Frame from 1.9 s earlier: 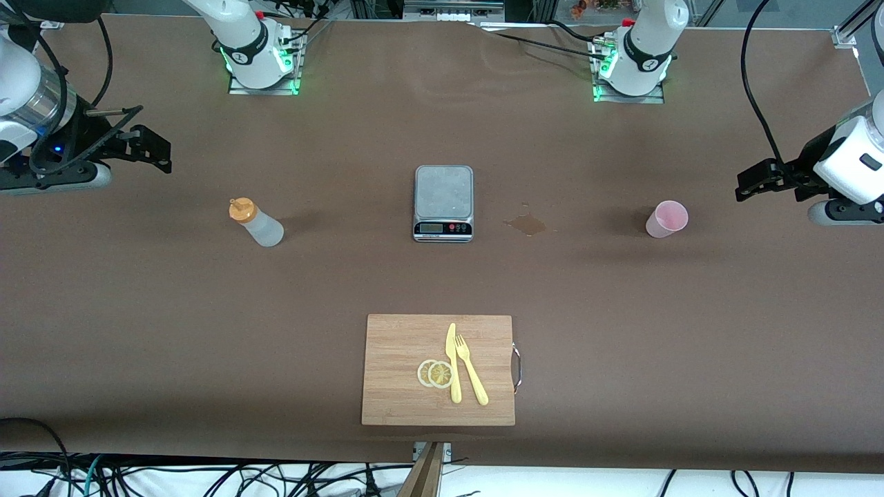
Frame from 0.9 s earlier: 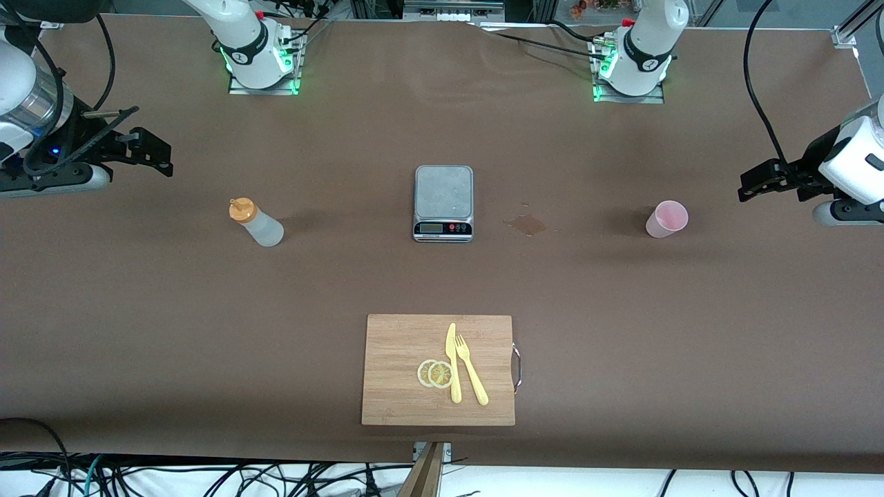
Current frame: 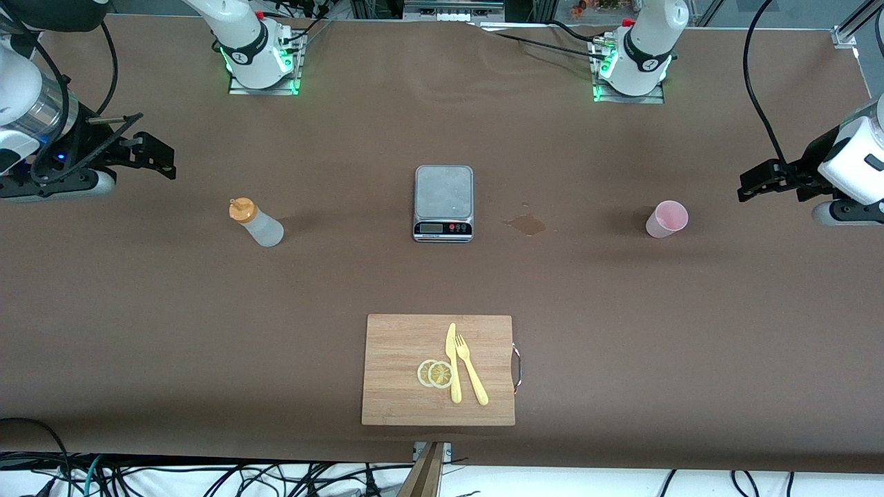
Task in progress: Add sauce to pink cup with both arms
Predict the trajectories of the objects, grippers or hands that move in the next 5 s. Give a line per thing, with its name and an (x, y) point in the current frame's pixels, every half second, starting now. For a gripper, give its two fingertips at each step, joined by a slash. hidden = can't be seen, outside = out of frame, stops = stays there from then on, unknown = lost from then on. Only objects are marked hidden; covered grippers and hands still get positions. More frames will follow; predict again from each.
pink cup: (667, 220) (667, 220) (667, 220) (667, 220) (667, 220) (667, 220) (662, 217) (647, 214) (589, 204) (508, 182) hidden
robot's left gripper: (742, 196)/(796, 195) (733, 200)/(786, 200) (741, 214)/(786, 219) (698, 222)/(737, 228) (678, 215)/(716, 222) (672, 218)/(704, 224) (681, 219)/(688, 220) (660, 217)/(661, 218) (610, 211)/(612, 211) (514, 180)/(516, 181) (463, 181)/(465, 181)
robot's right gripper: (116, 180)/(171, 175) (113, 174)/(168, 169) (109, 169)/(164, 165) stops

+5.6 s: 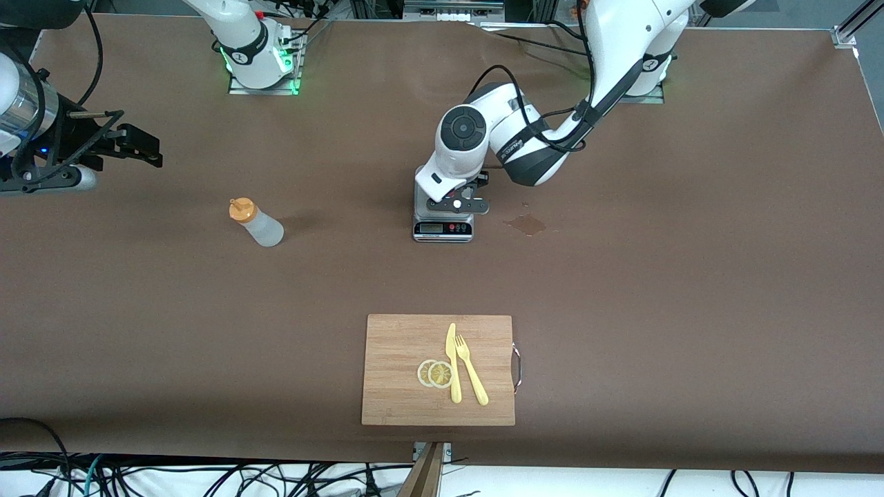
robot's left gripper: (450, 186)/(460, 186) (448, 181)/(486, 181) (503, 174)/(551, 168) (611, 198)/(664, 198) (711, 194)/(767, 198) (697, 188)/(751, 192) (730, 174)/(786, 178) (730, 172)/(786, 176) (752, 163)/(809, 165) (760, 159)/(818, 160) (755, 145)/(813, 147)
robot's right gripper: (103, 166)/(158, 162) (104, 167)/(159, 164) (104, 167)/(158, 164) (111, 175)/(163, 159) (155, 214)/(190, 179) (157, 233)/(169, 190) (180, 234)/(179, 193) (208, 239)/(204, 202) (238, 236)/(232, 201) (253, 244)/(248, 209) (258, 244)/(252, 209)

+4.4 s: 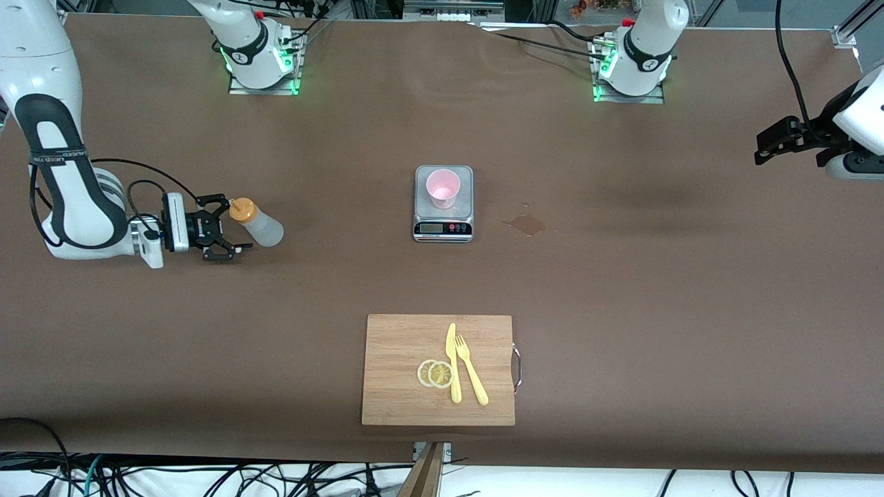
sauce bottle with orange cap: (257, 222) (257, 222) (257, 222) (264, 225) (272, 228) (295, 216) (329, 200) (348, 188) (354, 180) (364, 175) (368, 171)
robot's left gripper: (759, 159)/(816, 161) (755, 147)/(813, 149) (774, 133)/(835, 134) (772, 133)/(833, 134) (775, 135)/(836, 136) (784, 135)/(844, 135) (786, 135)/(846, 134) (791, 135)/(850, 134) (794, 136)/(853, 133) stops
robot's right gripper: (251, 243)/(246, 207) (257, 244)/(252, 209) (262, 241)/(257, 209) (266, 233)/(262, 214) (278, 235)/(274, 220) (286, 229)/(283, 213) (321, 214)/(321, 196) (345, 195)/(347, 178) (348, 190)/(351, 174) (355, 183)/(358, 167) (358, 177)/(361, 161)

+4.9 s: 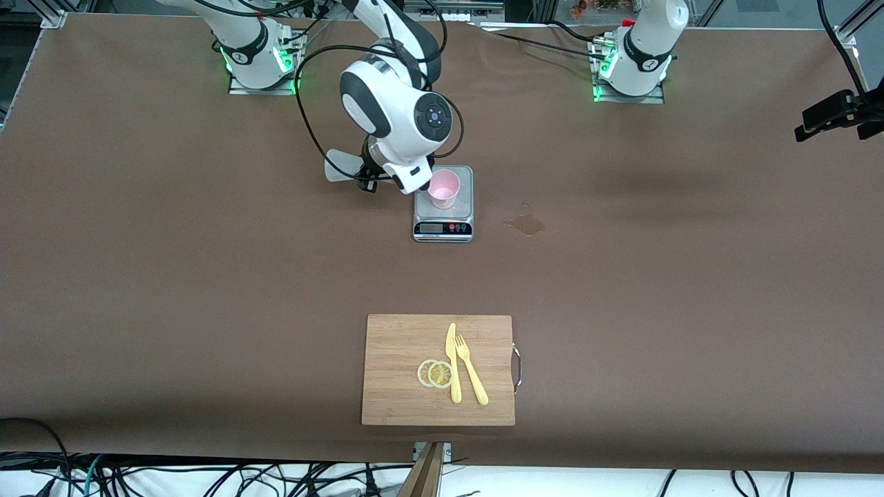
robot's left gripper: (799, 136)/(858, 133) (799, 136)/(858, 133) (798, 136)/(857, 133) (763, 148)/(820, 150) (744, 162)/(797, 167) (748, 171)/(800, 175) stops
robot's right gripper: (357, 177)/(360, 161) (362, 176)/(364, 160) (362, 178)/(365, 162) (366, 180)/(368, 164) (365, 181)/(367, 165) (368, 179)/(370, 164) (370, 180)/(371, 165) (369, 180)/(371, 164) (371, 182)/(372, 166) (371, 185)/(374, 171) (336, 194)/(342, 179)

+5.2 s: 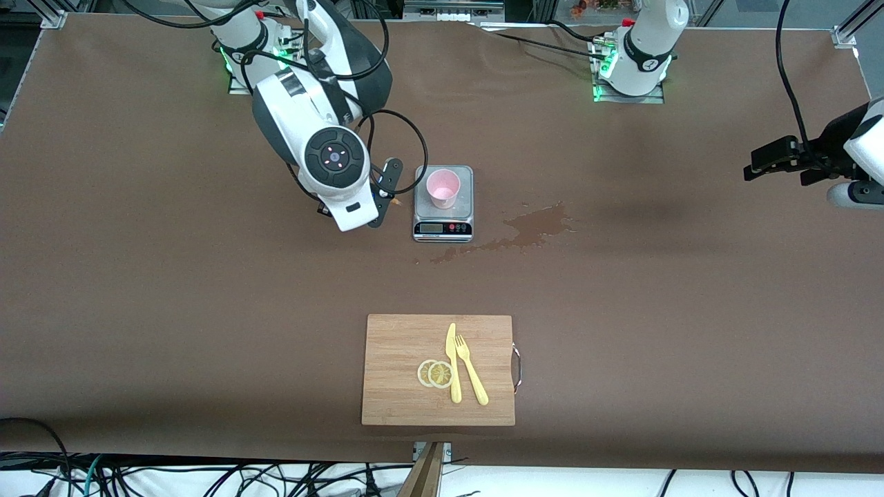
sauce bottle with orange cap: (352, 191) (343, 192) (337, 189) (315, 189) (288, 194) (270, 197) (262, 203) (258, 213) (259, 217) stops
robot's right gripper: (335, 192)/(340, 176) (331, 193)/(337, 178) (324, 190)/(329, 173) (308, 194)/(312, 174) (285, 204)/(286, 183) (274, 207)/(272, 188) (264, 211)/(260, 193) (262, 222)/(257, 206) (270, 227)/(266, 210) (267, 236)/(260, 207) (242, 242)/(234, 208)

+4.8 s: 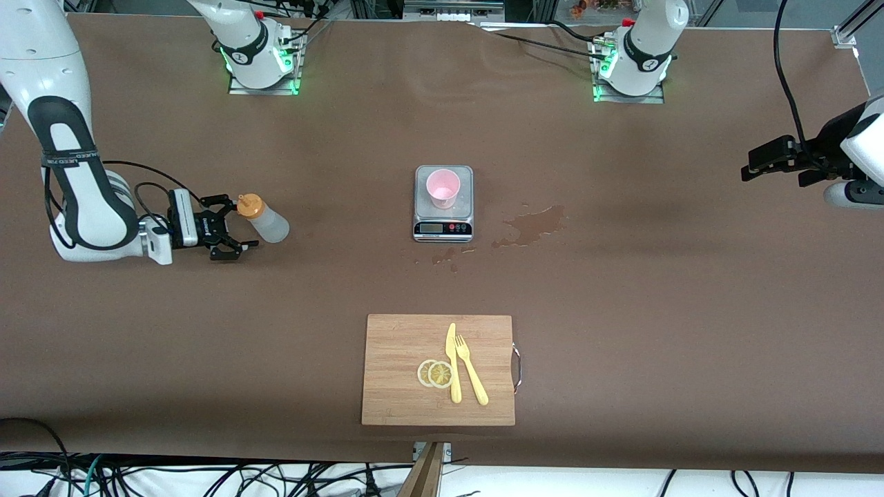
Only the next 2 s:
robot's right gripper: (256, 241)/(249, 207) (203, 245)/(198, 210) (138, 229)/(140, 187) (129, 214)/(154, 171) (116, 185)/(164, 161)

